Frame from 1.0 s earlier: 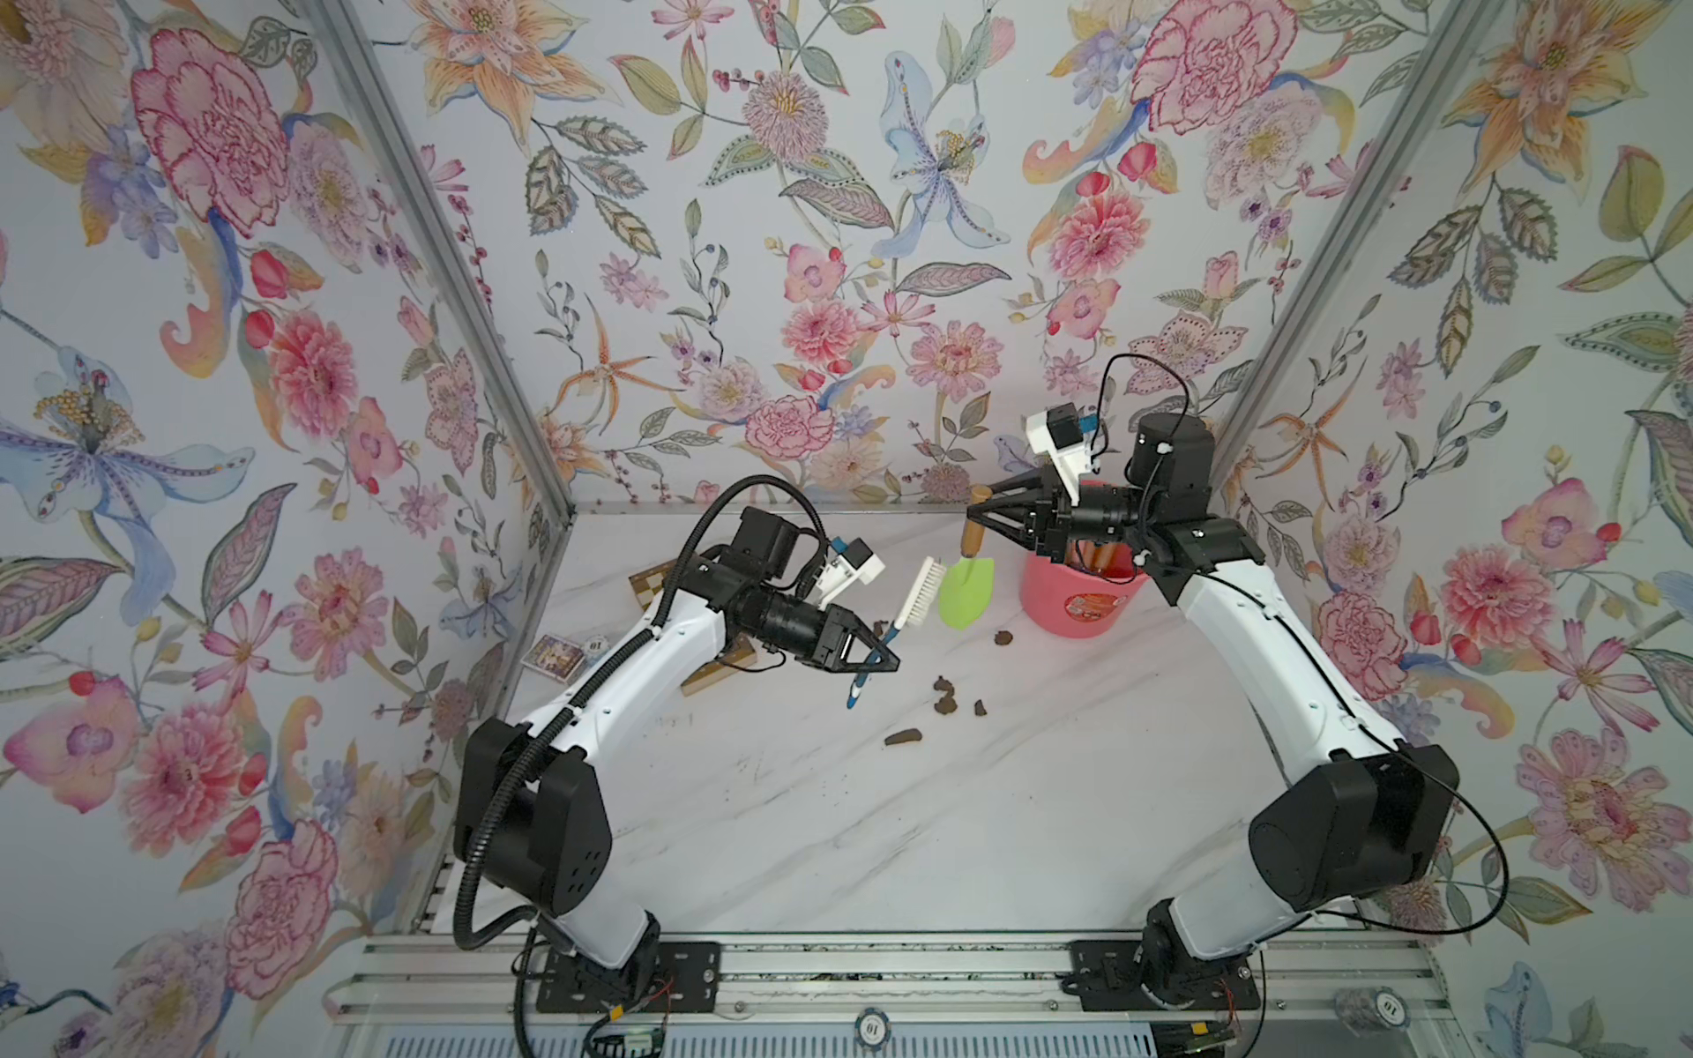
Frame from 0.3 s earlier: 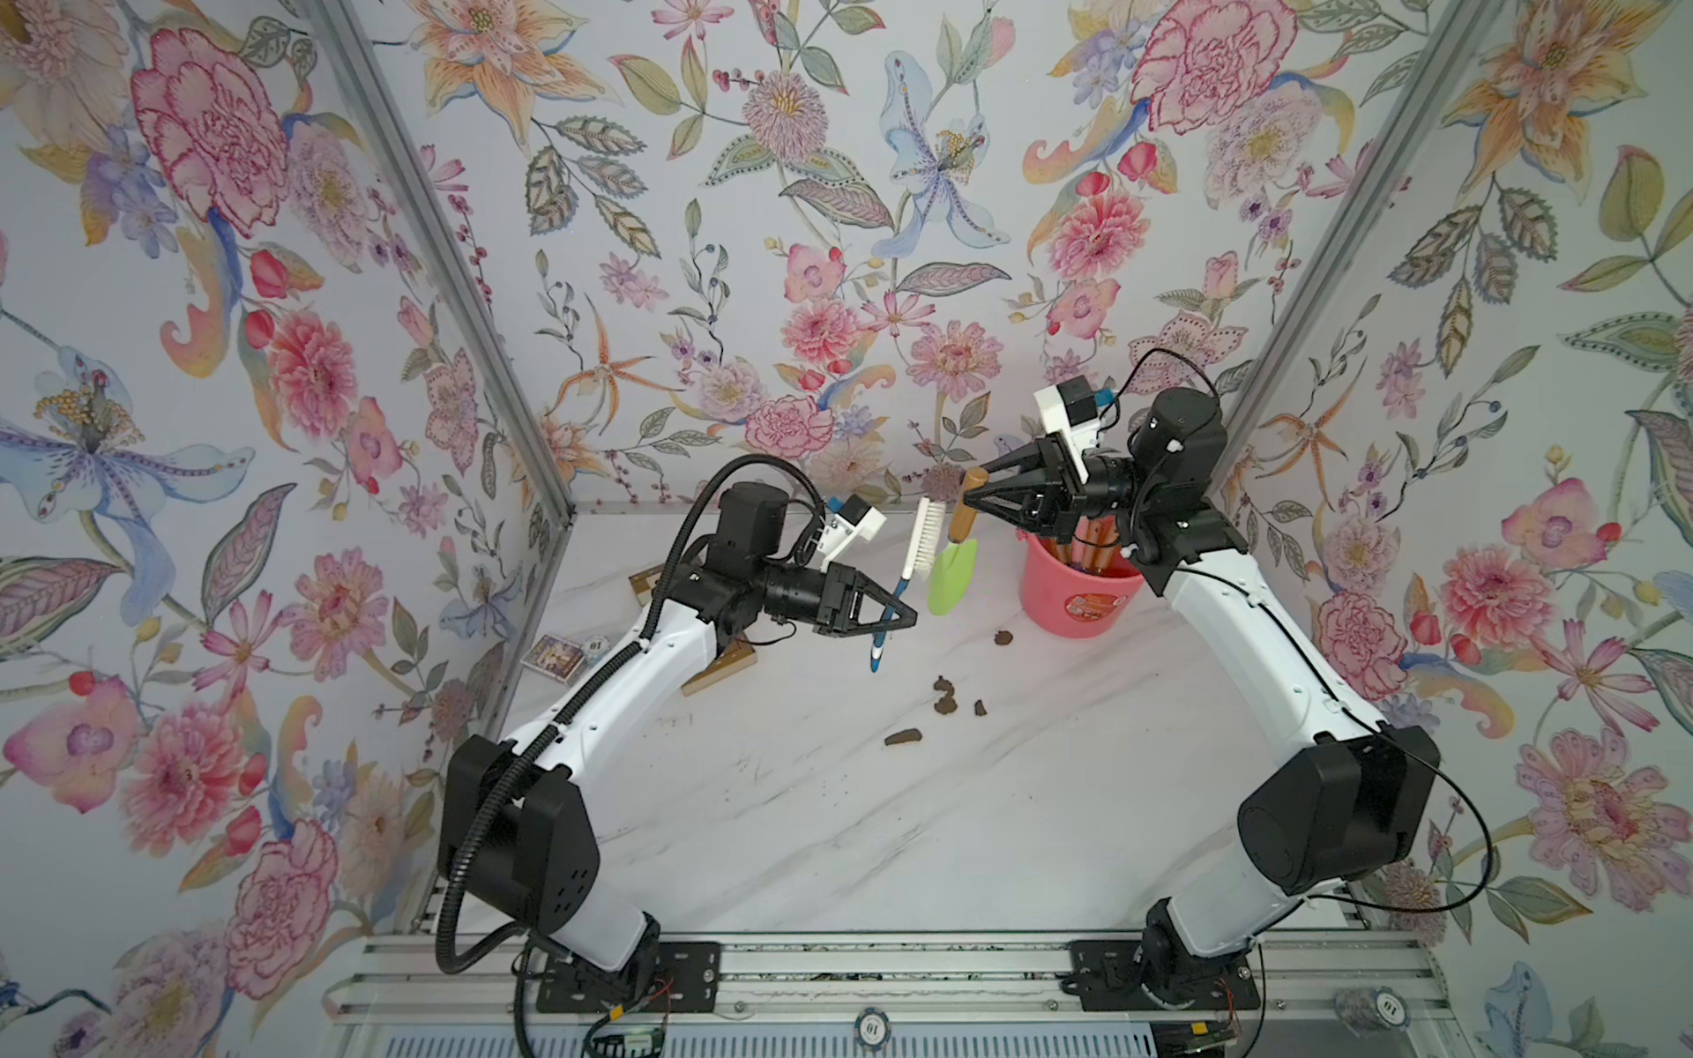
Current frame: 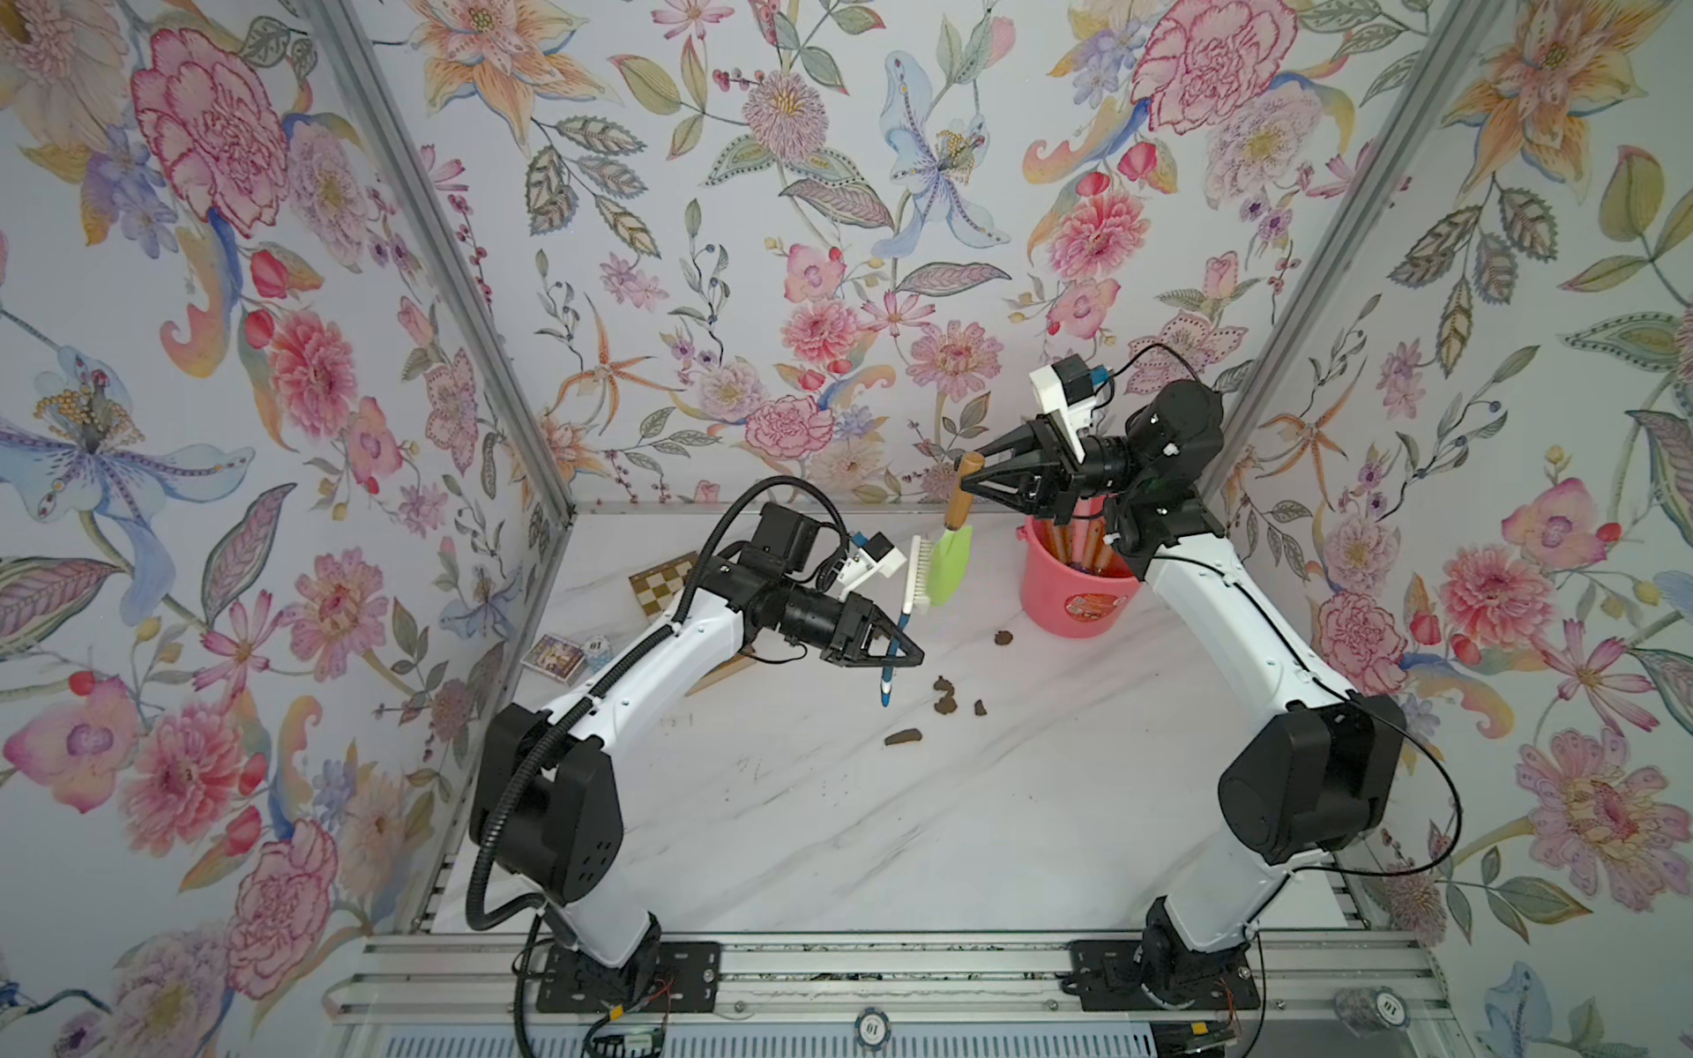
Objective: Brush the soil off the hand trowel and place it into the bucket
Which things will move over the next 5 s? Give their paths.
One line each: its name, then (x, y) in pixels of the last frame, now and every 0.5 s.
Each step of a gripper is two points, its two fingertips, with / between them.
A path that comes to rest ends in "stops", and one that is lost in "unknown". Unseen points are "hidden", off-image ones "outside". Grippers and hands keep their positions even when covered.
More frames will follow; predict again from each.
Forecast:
green hand trowel with wooden handle: (955, 537) (952, 525) (955, 524) (949, 518) (986, 479) (1047, 467) (1122, 513) (1123, 546) (1113, 550) hidden hidden
white brush with blue handle: (902, 616) (895, 616) (881, 582) (893, 589) (908, 620) (911, 622) (897, 582) (894, 577) (886, 580) (863, 608) (835, 682)
robot's left gripper: (919, 660)/(923, 658) (897, 665)/(903, 664) (881, 621)/(887, 620) (906, 639)/(911, 641) (929, 699)/(936, 701) (897, 643)/(906, 644) (893, 610)/(904, 611) (898, 606)/(908, 606) (897, 604)/(907, 604) (864, 635)/(875, 636) (816, 742)/(828, 745)
robot's right gripper: (961, 481)/(957, 469) (964, 468)/(957, 455) (965, 466)/(958, 453) (950, 465)/(944, 454) (963, 444)/(956, 431) (1044, 369)/(1053, 362) (1150, 454)/(1164, 453) (1127, 493)/(1139, 493) (1105, 495)/(1130, 494) (1021, 460)/(1089, 444) (862, 578)/(925, 582)

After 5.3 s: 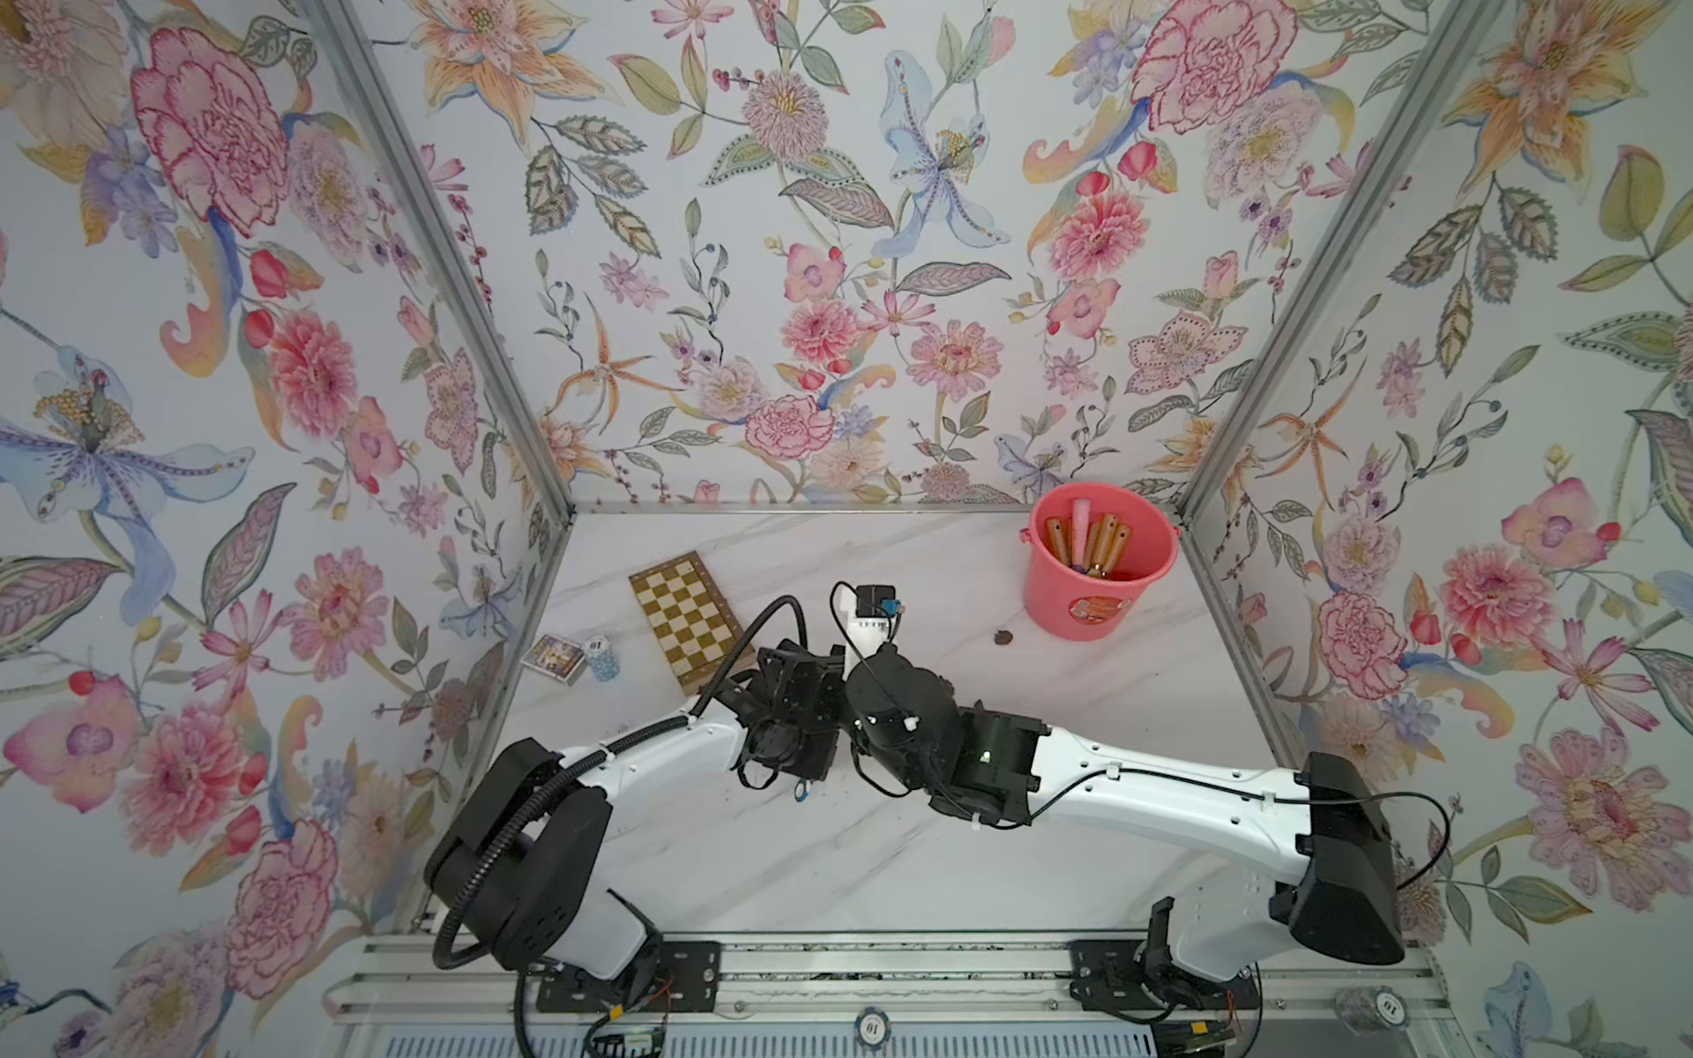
robot's left gripper: (819, 758)/(831, 761) (831, 781)/(843, 785) (820, 767)/(850, 779) (729, 627)/(780, 631) (580, 648)/(651, 628) (576, 671)/(643, 647) (590, 658)/(657, 641) stops
robot's right gripper: (764, 649)/(833, 647) (884, 611)/(948, 633) (987, 604)/(1056, 639) (1060, 565)/(1134, 602) (1179, 628)/(1255, 669) (1154, 658)/(1225, 689) (1129, 648)/(1196, 670) (1118, 652)/(1184, 670) stops

